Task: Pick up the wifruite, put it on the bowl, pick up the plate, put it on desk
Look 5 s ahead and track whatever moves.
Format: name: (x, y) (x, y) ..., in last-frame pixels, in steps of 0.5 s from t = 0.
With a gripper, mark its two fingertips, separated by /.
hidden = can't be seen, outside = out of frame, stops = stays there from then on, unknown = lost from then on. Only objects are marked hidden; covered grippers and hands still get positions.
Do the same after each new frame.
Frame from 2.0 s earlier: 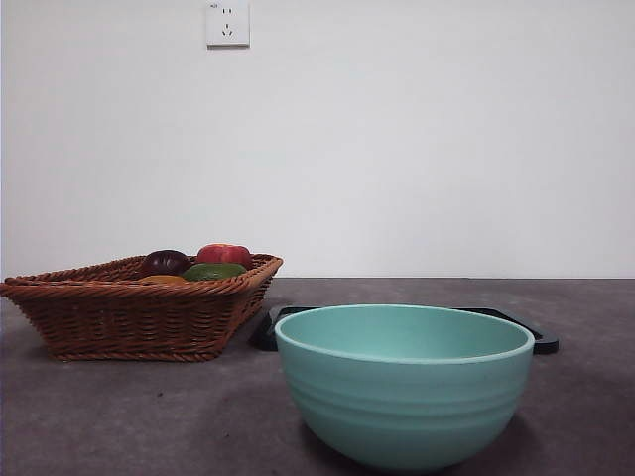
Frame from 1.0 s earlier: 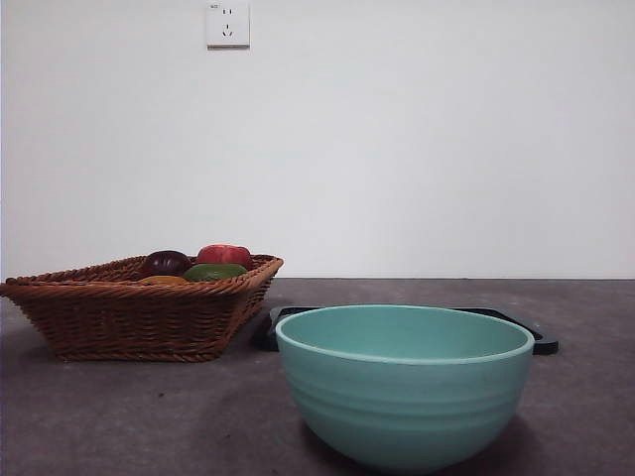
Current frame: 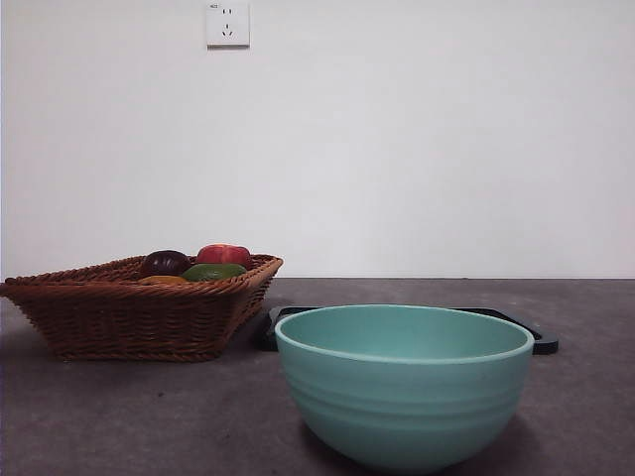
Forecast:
orange-brown kiwi fruit: (162, 299) (162, 299) (162, 299) (162, 299) (162, 299) (162, 299) (157, 299) (148, 265) (151, 86) (228, 21) (362, 128)
left gripper: outside outside outside (14, 106)/(105, 32) (92, 179)/(184, 155) (114, 278)/(201, 274) (129, 302)/(184, 301) (122, 267)/(179, 270) (107, 87)/(179, 94) outside (309, 141)/(423, 124)

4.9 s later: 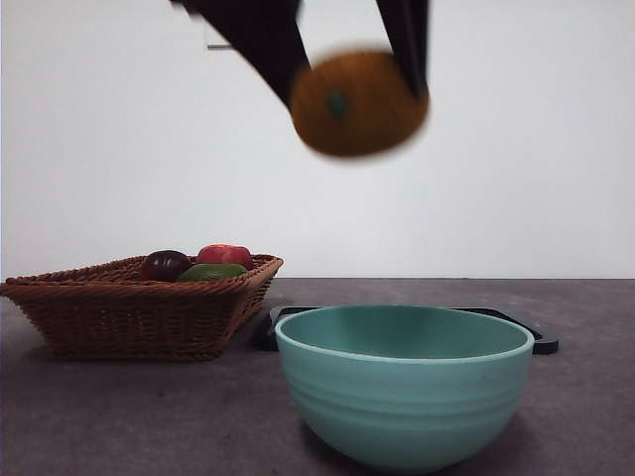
orange-brown kiwi fruit: (359, 104) (386, 299) (401, 378) stops
left gripper: (306, 117)/(421, 99) (336, 310)/(444, 302) (338, 386)/(483, 382) (342, 243)/(513, 204) (350, 108)/(524, 38) outside outside outside outside outside outside
right gripper: outside outside outside outside outside outside outside outside (520, 118)/(633, 164) (486, 236)/(604, 243) (469, 332)/(583, 321)

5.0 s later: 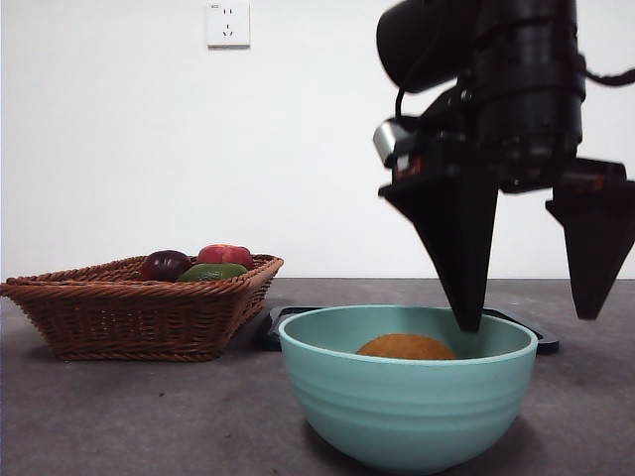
orange-brown kiwi fruit: (404, 380) (392, 377) (374, 362) (385, 266) (378, 280) hidden hidden hidden hidden hidden hidden
teal bowl: (408, 386) (405, 386) (384, 372) (390, 272) (382, 284) (380, 300) stops
right gripper: (469, 331)/(587, 319) (452, 361)/(481, 351) (451, 340)/(469, 332) (445, 249)/(454, 247) (429, 272)/(437, 272) (391, 199)/(448, 213) outside outside outside outside outside

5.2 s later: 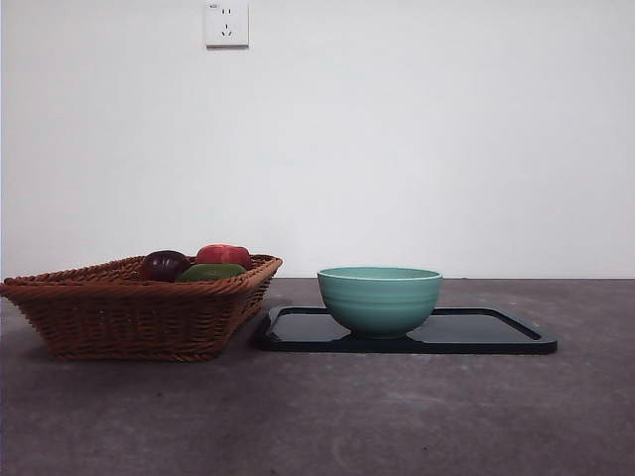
orange-brown kiwi fruit: hidden hidden hidden hidden hidden hidden hidden (366, 286) (373, 184) hidden hidden
left gripper: outside outside (261, 121)/(370, 91) (325, 191)/(418, 181) (343, 250)/(432, 248) (347, 285)/(426, 284) (353, 297)/(415, 297) (347, 289)/(398, 289) (349, 182)/(400, 180) outside outside

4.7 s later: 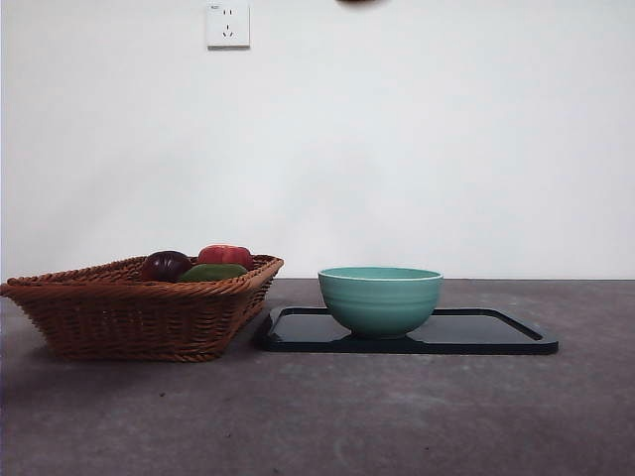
orange-brown kiwi fruit: hidden hidden (70, 56) (140, 188) (151, 274) (152, 292) (164, 297) stops
left gripper: outside outside (27, 48)/(113, 55) (113, 182)/(176, 188) (128, 270)/(186, 272) (129, 287)/(187, 287) (102, 288)/(195, 286) outside outside outside outside

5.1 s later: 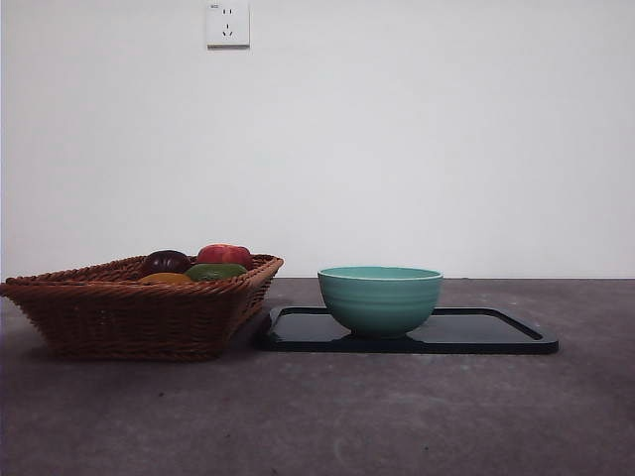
teal bowl: (380, 300) (380, 300) (380, 300) (380, 300) (401, 229) (481, 236) (466, 319) (412, 369) (401, 378) stops
right gripper: outside (409, 151)/(517, 185) (385, 257)/(469, 272) (426, 288)/(437, 287) (451, 215)/(458, 215) (544, 224)/(557, 222) (537, 314)/(551, 309) (485, 365)/(498, 360) (459, 337)/(524, 343) (528, 65)/(620, 88) outside

